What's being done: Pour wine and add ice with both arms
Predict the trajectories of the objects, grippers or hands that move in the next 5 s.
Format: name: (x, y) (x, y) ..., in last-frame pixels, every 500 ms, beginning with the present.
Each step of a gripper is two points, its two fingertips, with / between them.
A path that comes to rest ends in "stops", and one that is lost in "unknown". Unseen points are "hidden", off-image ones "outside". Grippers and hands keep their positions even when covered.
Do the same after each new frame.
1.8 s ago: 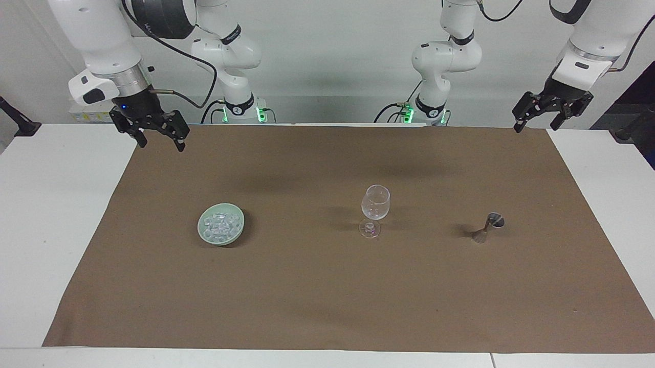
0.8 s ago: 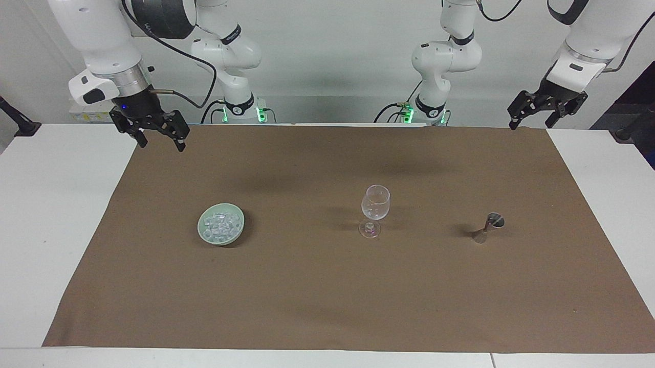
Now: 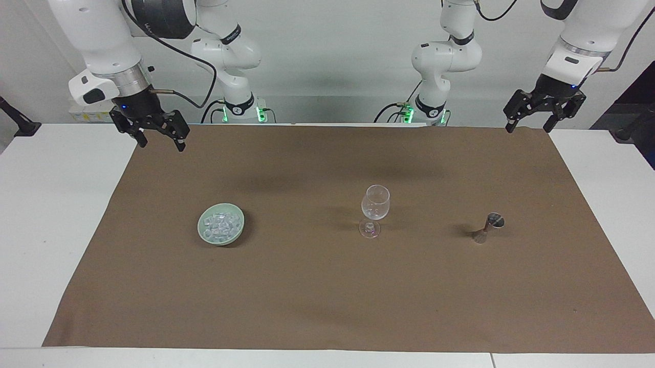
robot's left gripper: (514, 131)/(550, 131) (522, 134)/(558, 135) (518, 132)/(556, 133) (524, 125)/(562, 126) (512, 145)/(549, 147) (512, 151)/(543, 164) (529, 165)/(554, 189) (529, 180)/(548, 208) (515, 197)/(529, 225) (495, 211)/(508, 239) (488, 216)/(500, 241)

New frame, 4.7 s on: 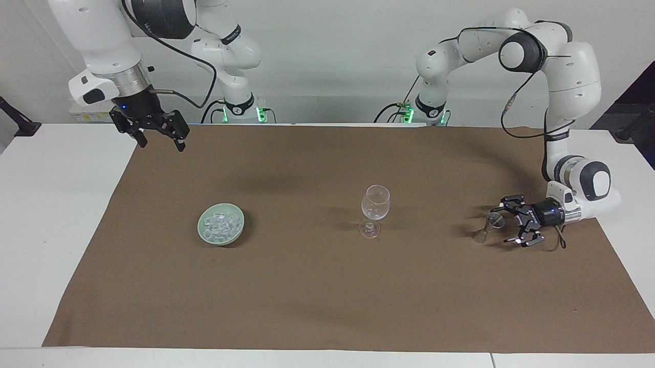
metal jigger: (488, 228) (488, 228) (488, 228) (488, 228) (488, 228) (488, 227) (485, 217) (456, 205) (429, 199) (423, 197) (421, 195)
robot's left gripper: (493, 213)/(505, 240) (486, 217)/(497, 241) (483, 220)/(492, 239) (482, 222)/(489, 238) (481, 226)/(485, 235) (480, 226)/(483, 232) (477, 212)/(480, 218) (440, 204)/(441, 210) (426, 202)/(427, 208) (414, 200)/(415, 206) (417, 198)/(418, 205)

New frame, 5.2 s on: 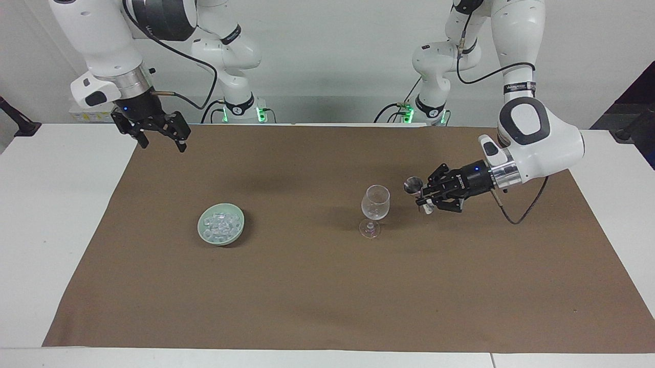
metal jigger: (419, 193) (415, 193) (409, 194) (405, 193) (404, 189) (402, 190) (398, 189) (399, 188) (400, 189) (402, 184) (404, 180)
robot's left gripper: (416, 197)/(417, 203) (412, 196)/(414, 203) (403, 197)/(404, 203) (407, 195)/(409, 202) (403, 191)/(404, 198) (403, 190)/(404, 197) (398, 190)/(400, 196) (400, 188)/(402, 194) (400, 188)/(402, 194) (402, 186)/(405, 192) (407, 179)/(410, 185)

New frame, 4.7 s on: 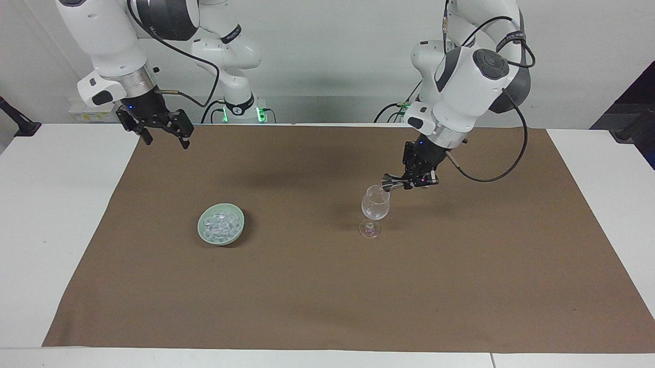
metal jigger: (402, 182) (405, 179) (402, 179) (398, 180) (403, 181) (421, 187) (461, 192) (489, 197) (500, 201) (505, 209) (504, 211)
robot's left gripper: (404, 182)/(407, 188) (405, 179)/(408, 184) (402, 178)/(405, 184) (399, 179)/(402, 184) (401, 180)/(404, 185) (423, 184)/(427, 190) (462, 192)/(467, 199) (483, 199)/(486, 206) (492, 202)/(494, 208) (499, 209)/(502, 216) (498, 211)/(501, 217)
robot's right gripper: (151, 143)/(186, 146) (151, 143)/(186, 146) (151, 143)/(186, 146) (150, 142)/(185, 146) (149, 143)/(183, 146) (154, 154)/(189, 157) (190, 202)/(223, 202) (199, 216)/(230, 213) (204, 222)/(235, 219) (212, 225)/(237, 222) (220, 226)/(230, 225)

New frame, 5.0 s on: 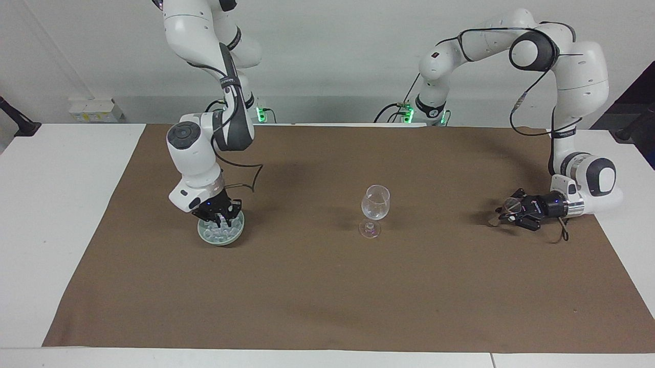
clear ice cube: (222, 224) (222, 225) (220, 213) (279, 202) (327, 193) (355, 186) (378, 178) (379, 185) (377, 189) (376, 201) (375, 210)
robot's left gripper: (498, 212)/(500, 218) (493, 213)/(496, 219) (493, 212)/(497, 221) (498, 206)/(508, 227) (528, 191)/(542, 213) (538, 169)/(552, 193) (519, 142)/(537, 169) (501, 138)/(530, 159) (506, 131)/(542, 135) (494, 130)/(528, 130) (499, 128)/(533, 127)
robot's right gripper: (221, 226)/(229, 225) (217, 224)/(225, 223) (232, 205)/(240, 205) (273, 201)/(281, 202) (329, 190)/(336, 192) (351, 184)/(358, 186) (383, 176)/(389, 177) (378, 184)/(385, 186) (375, 186)/(382, 188) (368, 182)/(389, 188) (368, 183)/(393, 188)

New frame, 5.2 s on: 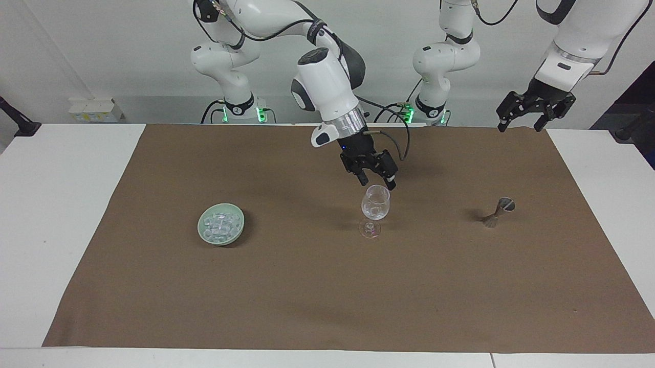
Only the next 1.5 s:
robot's right gripper: (366, 185)/(391, 188) (341, 185)/(367, 190) (269, 173)/(299, 179) (191, 138)/(225, 143)

